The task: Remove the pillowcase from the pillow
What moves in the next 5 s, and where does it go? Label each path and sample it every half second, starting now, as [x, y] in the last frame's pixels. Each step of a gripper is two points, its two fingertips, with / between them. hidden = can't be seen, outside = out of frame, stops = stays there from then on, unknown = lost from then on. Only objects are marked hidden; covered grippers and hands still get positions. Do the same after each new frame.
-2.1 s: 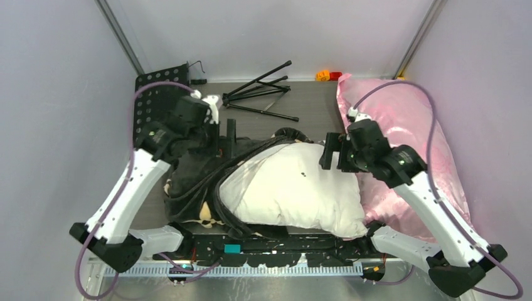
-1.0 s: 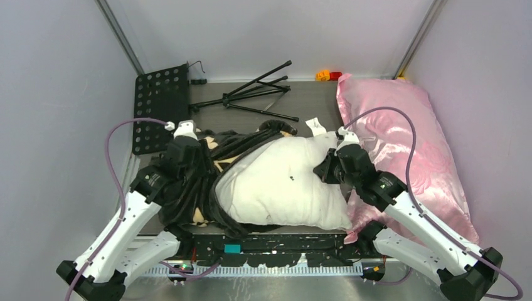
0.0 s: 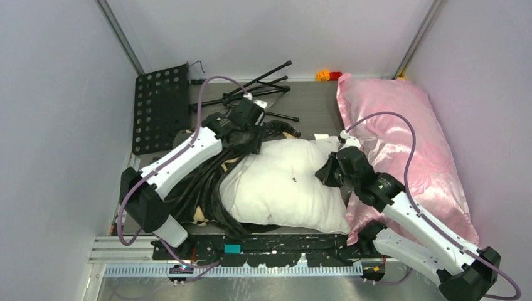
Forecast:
white pillow: [281, 183] [293, 176] [292, 176] [290, 176] [289, 174] [294, 159] [282, 170] [280, 171] [281, 171] [277, 164] [276, 149]
black floral pillowcase: [209, 180] [211, 186] [209, 184] [209, 183] [213, 184] [222, 183] [212, 186] [211, 187] [212, 187] [214, 187] [218, 179]
robot's left gripper: [249, 147]/[258, 150] [199, 144]/[200, 143] [203, 143]/[221, 139] [206, 158]/[233, 160] [205, 167]/[213, 165] [198, 164]/[202, 162] [186, 160]/[199, 156] [178, 155]/[204, 150] [195, 186]/[219, 179] [202, 177]/[225, 169] [206, 160]/[229, 153]
robot's right gripper: [318, 175]/[318, 175] [354, 165]/[354, 166] [336, 153]/[359, 155] [296, 168]/[319, 164] [308, 161]/[308, 161] [330, 130]/[330, 130] [328, 136]/[343, 136] [324, 169]/[349, 164] [321, 199]/[343, 201] [311, 189]/[313, 190] [295, 150]/[296, 151]

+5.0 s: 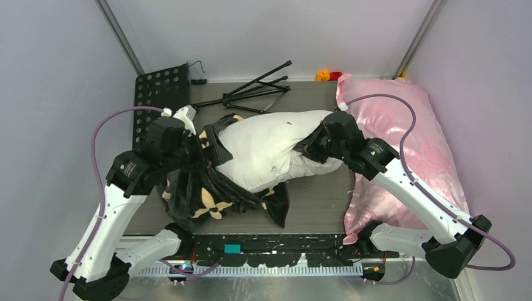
white pillow: [276, 148] [279, 141] [280, 139] [286, 139] [296, 135] [303, 139] [304, 156] [307, 162] [299, 159] [289, 169] [288, 167]
black floral pillowcase: [219, 178] [213, 173] [221, 174] [231, 168] [241, 166] [236, 166] [226, 171] [224, 172] [220, 170] [213, 168] [216, 162]
robot's left gripper: [209, 162]/[232, 155] [183, 143]/[210, 135] [221, 176]/[250, 172] [214, 182]/[225, 177] [189, 153]/[191, 152] [211, 144]/[213, 144] [220, 142]/[227, 141] [210, 165]/[227, 164] [207, 179]/[224, 179] [207, 171]/[222, 170] [205, 160]/[229, 157]
robot's right gripper: [295, 147]/[296, 148] [297, 136]/[297, 137] [296, 132]/[297, 132] [316, 134]/[316, 135] [359, 106]/[360, 107] [326, 121]/[353, 115] [284, 187]/[293, 163] [296, 203]/[299, 177] [284, 179]/[284, 178] [268, 159]/[268, 158] [268, 150]/[268, 150]

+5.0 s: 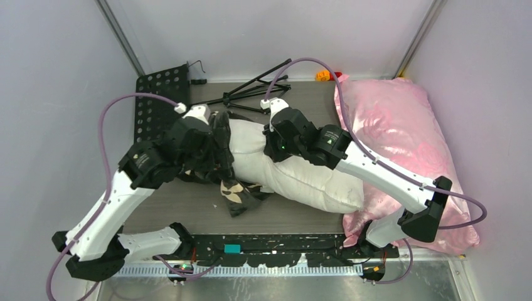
white pillow: [288, 166] [289, 166] [288, 170] [293, 170] [318, 136] [327, 105] [281, 124] [256, 123] stops
black floral pillowcase: [216, 161] [215, 161] [214, 152] [211, 153] [234, 152] [228, 153] [193, 132] [177, 131] [172, 131] stops
robot's left gripper: [208, 160]/[233, 158] [208, 153]/[224, 154] [175, 135]/[180, 134] [173, 130]/[174, 129] [190, 149]/[192, 149] [181, 131]/[183, 131] [150, 81]/[176, 67] [150, 134]/[177, 123] [162, 165]/[185, 154] [169, 172]/[191, 163] [173, 161]/[194, 154]
robot's right gripper: [267, 151]/[268, 150] [271, 152]/[271, 152] [300, 153]/[301, 152] [305, 158]/[305, 158] [356, 124]/[356, 124] [334, 67]/[334, 67] [271, 66]/[298, 61] [316, 103]/[346, 101] [338, 140]/[364, 144] [344, 142]/[368, 147] [347, 141]/[369, 147]

